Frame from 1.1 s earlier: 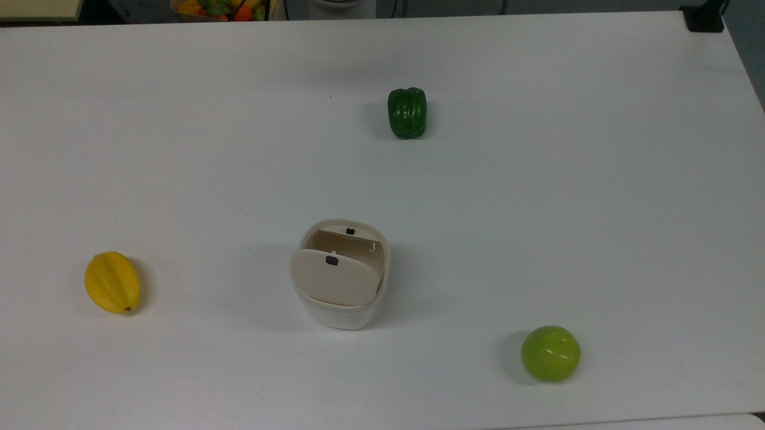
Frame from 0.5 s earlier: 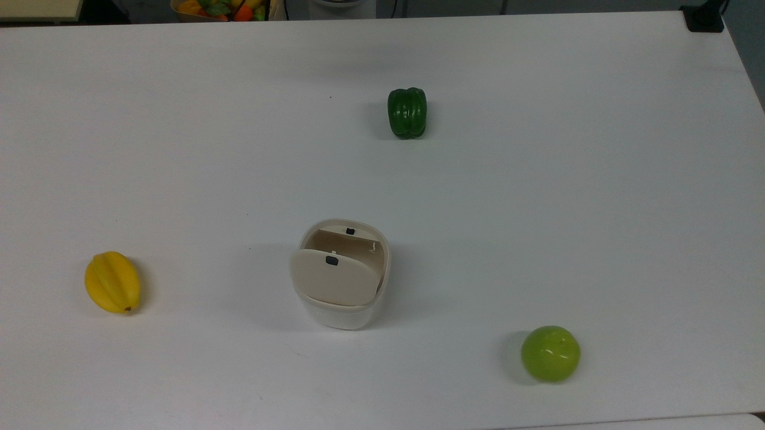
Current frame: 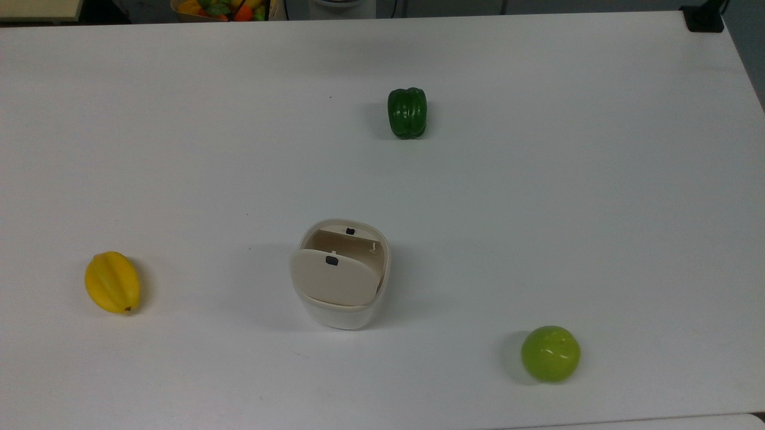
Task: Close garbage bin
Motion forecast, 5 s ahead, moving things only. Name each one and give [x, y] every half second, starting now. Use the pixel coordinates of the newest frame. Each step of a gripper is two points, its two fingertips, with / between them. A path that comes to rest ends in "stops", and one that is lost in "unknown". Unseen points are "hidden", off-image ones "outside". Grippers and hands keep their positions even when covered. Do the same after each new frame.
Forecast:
gripper: outside outside outside outside outside [262, 57]/[262, 57] [229, 115]/[229, 115] [275, 193]/[276, 193] [288, 236]/[289, 236] [303, 254]/[303, 254] [314, 262]/[314, 262]

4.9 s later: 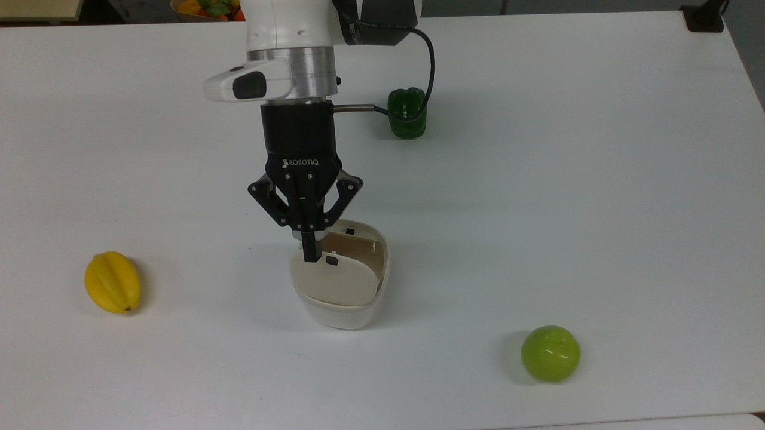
white garbage bin lid: [333, 278] [336, 273] [338, 266] stops
gripper: [314, 260]/[314, 260] [319, 263]/[319, 263] [327, 257]/[327, 257] [341, 244]/[342, 244] [345, 238]/[346, 238] [346, 238]/[346, 238] [346, 239]/[346, 239] [338, 219]/[338, 219] [322, 112]/[341, 113] [290, 38]/[347, 41] outside/[336, 2]

